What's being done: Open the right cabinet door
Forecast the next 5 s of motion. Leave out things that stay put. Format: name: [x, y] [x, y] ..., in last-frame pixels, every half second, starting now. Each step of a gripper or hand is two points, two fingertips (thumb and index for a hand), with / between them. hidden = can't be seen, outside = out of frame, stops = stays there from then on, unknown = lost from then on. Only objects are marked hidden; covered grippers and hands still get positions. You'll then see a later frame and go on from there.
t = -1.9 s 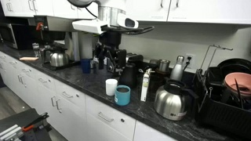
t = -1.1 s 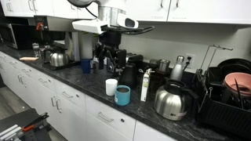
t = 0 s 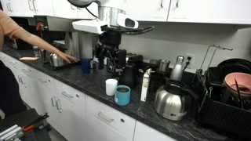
small steel bowl: [90, 64] [91, 64] [87, 64] [83, 66] [90, 72] [96, 77] stops
black gooseneck kettle: [128, 76] [128, 76] [128, 76] [128, 76] [128, 76] [128, 76] [125, 74] [122, 73] stops
human hand: [71, 63]/[77, 61] [78, 64]/[83, 62] [78, 66]/[82, 64] [77, 69]/[81, 67] [87, 70]/[91, 68] [95, 72]/[98, 69] outside outside outside outside outside

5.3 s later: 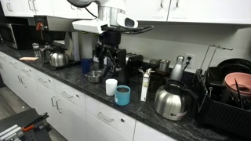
black robot gripper: [101, 69]/[117, 74] [94, 55]/[108, 57] [91, 52]/[104, 54] [90, 44]/[103, 46] [89, 37]/[102, 38] [87, 26]/[99, 26] [78, 9]/[90, 10] [76, 7]/[88, 8] outside outside outside

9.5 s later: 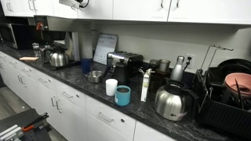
white cabinet door: [95, 9] [95, 9] [95, 9] [94, 9] [90, 9] [88, 9] [86, 8] [84, 8] [83, 8] stops

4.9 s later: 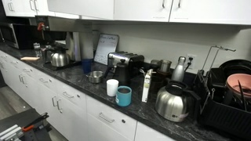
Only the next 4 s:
white cabinet door: [82, 8] [82, 8] [82, 8] [82, 7] [82, 7] [82, 7] [84, 7] [87, 7] [90, 7]

